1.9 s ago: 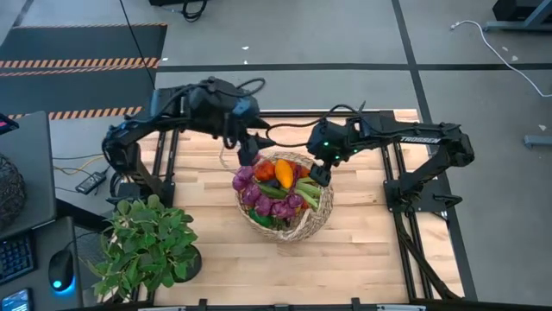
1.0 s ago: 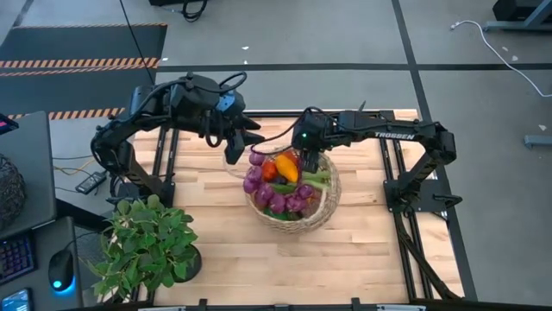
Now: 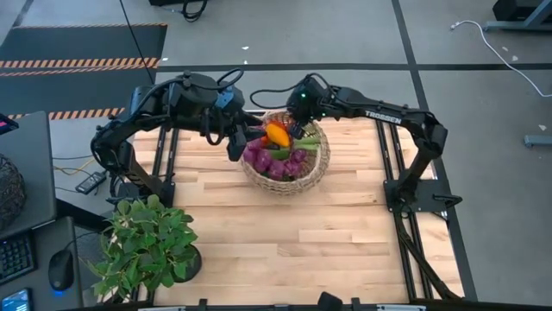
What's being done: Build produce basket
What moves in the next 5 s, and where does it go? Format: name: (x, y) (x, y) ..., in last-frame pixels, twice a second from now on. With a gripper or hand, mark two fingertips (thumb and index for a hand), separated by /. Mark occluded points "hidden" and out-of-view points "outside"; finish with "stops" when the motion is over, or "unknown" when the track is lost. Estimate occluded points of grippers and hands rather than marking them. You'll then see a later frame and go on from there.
wicker basket of produce: (285, 153) (284, 144) stops
robot's left gripper: (262, 124)/(266, 134) (262, 124)/(266, 134) (262, 123)/(266, 132) (265, 120)/(270, 129) (261, 105)/(267, 113) (268, 112)/(270, 116) (231, 116)/(231, 116) (228, 141)/(228, 141) (218, 153)/(218, 153) (212, 162)/(212, 162) (213, 165)/(213, 165)
robot's right gripper: (290, 117)/(291, 116) (285, 104)/(288, 100) (283, 107)/(286, 101) (284, 113)/(290, 101) (293, 99)/(300, 86) (320, 105)/(325, 97) (340, 117)/(341, 116) (350, 133)/(350, 133) (359, 141)/(359, 141) (366, 150)/(366, 150) (349, 154)/(349, 154)

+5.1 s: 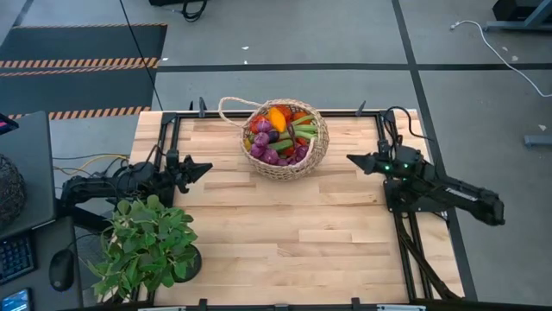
robot's right gripper: (348, 155)/(348, 155) (344, 166)/(344, 166) (342, 171)/(342, 171) stops

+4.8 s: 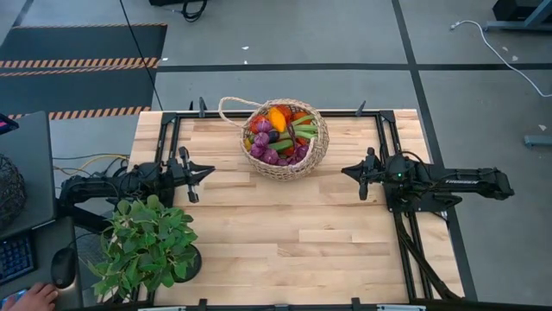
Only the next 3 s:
human hand: (14, 296)/(41, 283) (13, 299)/(40, 285) (12, 299)/(37, 282) (26, 281)/(47, 268) (48, 258)/(65, 252) stops

